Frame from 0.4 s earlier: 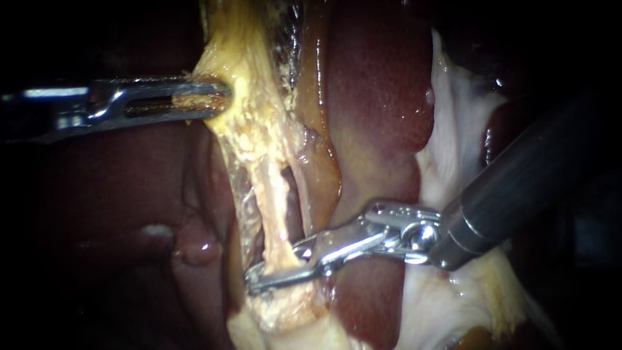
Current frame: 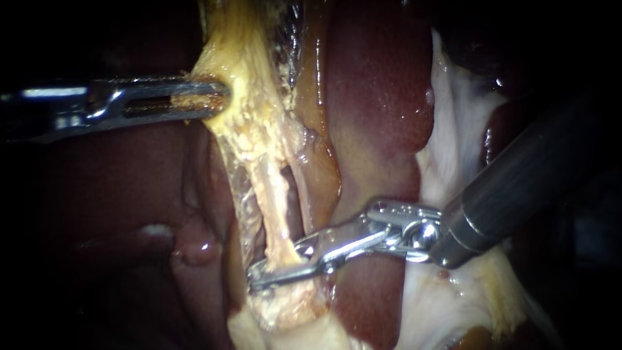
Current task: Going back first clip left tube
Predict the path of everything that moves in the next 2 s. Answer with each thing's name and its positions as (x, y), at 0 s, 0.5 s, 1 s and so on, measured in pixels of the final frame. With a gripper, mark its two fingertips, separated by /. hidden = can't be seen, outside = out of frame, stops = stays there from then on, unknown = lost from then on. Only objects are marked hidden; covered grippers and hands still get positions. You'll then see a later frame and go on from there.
right gripper: (251, 268)/(253, 285) (265, 231)/(277, 279) (311, 206)/(323, 264) (347, 182)/(358, 246) (369, 168)/(379, 234)

